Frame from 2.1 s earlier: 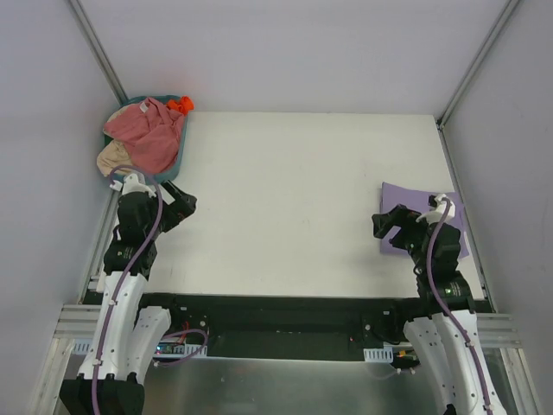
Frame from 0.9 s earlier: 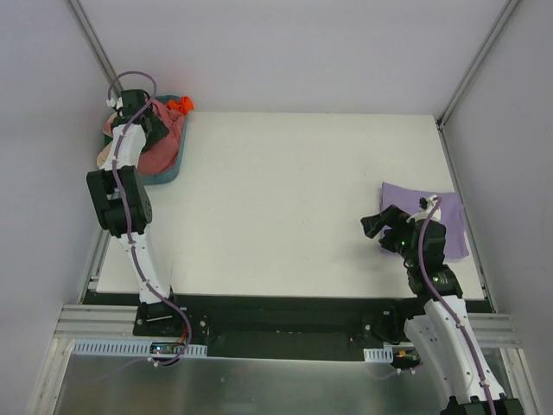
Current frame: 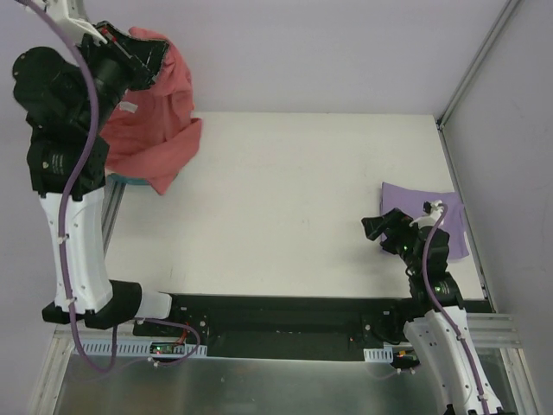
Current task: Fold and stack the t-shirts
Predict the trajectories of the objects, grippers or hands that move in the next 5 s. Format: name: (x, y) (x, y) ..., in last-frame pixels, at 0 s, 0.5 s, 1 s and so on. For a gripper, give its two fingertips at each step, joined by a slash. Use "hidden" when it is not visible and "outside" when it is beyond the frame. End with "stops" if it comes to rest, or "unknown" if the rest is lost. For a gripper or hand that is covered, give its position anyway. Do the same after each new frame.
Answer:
salmon-red t-shirt: (153, 123) (276, 164) (300, 173) (274, 211) (269, 213) (268, 214) (268, 213) (262, 213) (249, 213) (251, 211) (257, 206)
robot's left gripper: (161, 39)/(162, 39) (254, 69)/(255, 69) (301, 103)/(302, 103) (226, 147)/(230, 145) (218, 177)/(244, 168) (244, 267)/(270, 266) (270, 267)/(280, 265) (246, 243)/(246, 243) (195, 238)/(195, 237) (191, 243)/(191, 242) (191, 243)/(191, 242)
robot's right gripper: (364, 219)/(384, 229) (364, 219)/(384, 229) (363, 221)/(384, 232) (349, 233)/(370, 241) (343, 234)/(365, 240) (345, 233)/(367, 241) (348, 230)/(371, 238) (347, 232)/(370, 240) (317, 231)/(344, 233) (308, 230)/(328, 239) (306, 236)/(307, 237)

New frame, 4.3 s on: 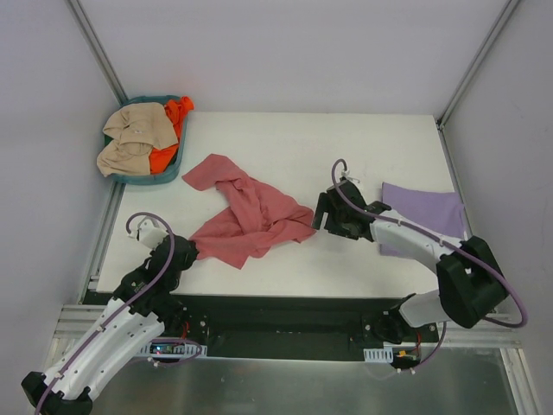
salmon-red t-shirt: (248, 214) (254, 208) (261, 203) (268, 195) (265, 186) (270, 147) (262, 115) (274, 183) (276, 194) (275, 196) (270, 203)
robot's left gripper: (191, 242)/(192, 242) (191, 243)/(191, 242) (188, 237)/(189, 237) (166, 164)/(166, 163) (141, 95)/(142, 95) (200, 41)/(201, 40) (158, 71)/(159, 71) (157, 227)/(184, 208) (176, 218)/(204, 202) (204, 220)/(229, 207) (199, 247)/(223, 232)
robot's right gripper: (314, 225)/(339, 232) (304, 234)/(317, 240) (311, 225)/(311, 225) (340, 150)/(340, 150) (370, 134)/(370, 134) (350, 90)/(350, 90) (351, 117)/(351, 117) (291, 244)/(314, 232) (316, 233)/(346, 230) (312, 257)/(339, 256) (316, 262)/(343, 264)

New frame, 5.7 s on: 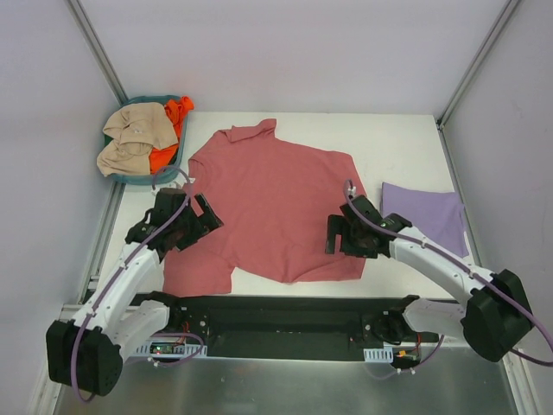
robot's left gripper: (197, 238)/(221, 222) (194, 229)/(220, 214) (185, 238)/(210, 222) (183, 235)/(209, 219) (181, 234)/(207, 219) (181, 237)/(207, 221) stops
robot's right gripper: (327, 251)/(356, 254) (326, 228)/(353, 236) (336, 196)/(363, 202) (343, 177)/(364, 179) (356, 186)/(360, 185) (334, 185)/(334, 185) (288, 212)/(306, 202) (305, 180)/(328, 177) (302, 181)/(312, 179) (315, 180)/(315, 180) (365, 154)/(367, 153)

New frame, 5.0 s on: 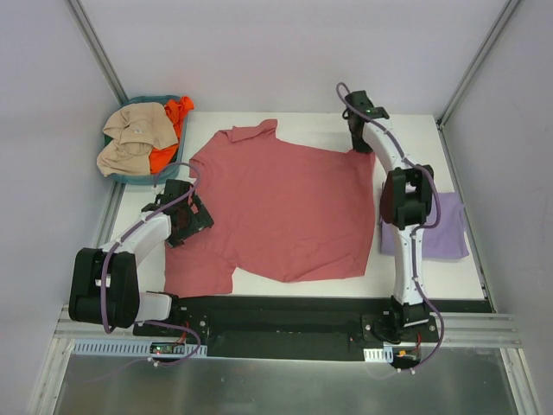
robot's left gripper: (183, 240)/(209, 225) (188, 226)/(212, 211) (193, 244)/(217, 227) stops
robot's right gripper: (368, 152)/(372, 151) (359, 165)/(388, 164) (336, 256)/(365, 258) (342, 264)/(358, 275) (345, 260)/(345, 260) (311, 212)/(319, 215) (312, 224)/(333, 227) (305, 222)/(321, 223) (301, 212)/(314, 212) (292, 209)/(304, 210) (303, 212)/(305, 212)

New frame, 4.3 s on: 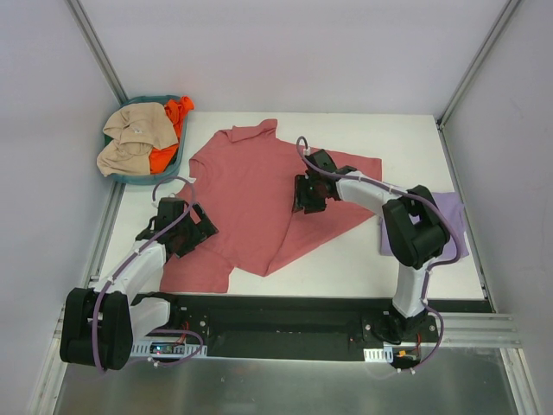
salmon-red t-shirt: (258, 204) (261, 205) (264, 207) (267, 210) (270, 212) (270, 212) (271, 214) (271, 214) (270, 209) (270, 204) (271, 200)
robot's right gripper: (294, 211)/(305, 211) (291, 208)/(302, 208) (318, 222)/(318, 222) (349, 286)/(353, 287) (340, 266)/(364, 270) (332, 284)/(345, 284) (326, 311)/(350, 306) (333, 217)/(361, 224) (333, 187)/(359, 193) (337, 164)/(357, 176) (341, 142)/(361, 152)

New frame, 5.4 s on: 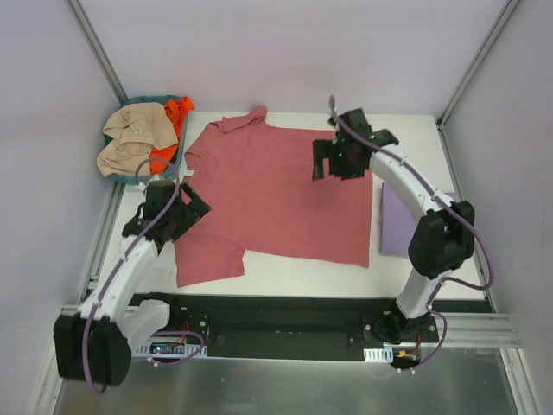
salmon-red t-shirt: (272, 197) (272, 207) (273, 217) (273, 227) (273, 227) (273, 227) (273, 227) (271, 222) (269, 220) stops
robot's left gripper: (187, 226)/(209, 207) (207, 199)/(229, 183) (202, 248)/(225, 232) (195, 191)/(220, 174) (205, 144)/(224, 138) (202, 154)/(214, 150) (210, 156)/(210, 155) (205, 121)/(207, 120) (202, 118)/(225, 110) (214, 152)/(239, 143) (214, 195)/(238, 184)
robot's right gripper: (317, 178)/(344, 177) (319, 227)/(346, 228) (335, 255)/(362, 257) (330, 230)/(357, 231) (324, 234)/(350, 233) (324, 235)/(350, 234) (327, 237)/(353, 236) (331, 238)/(358, 237) (334, 238)/(362, 237) (332, 215)/(360, 215) (330, 208)/(356, 211)

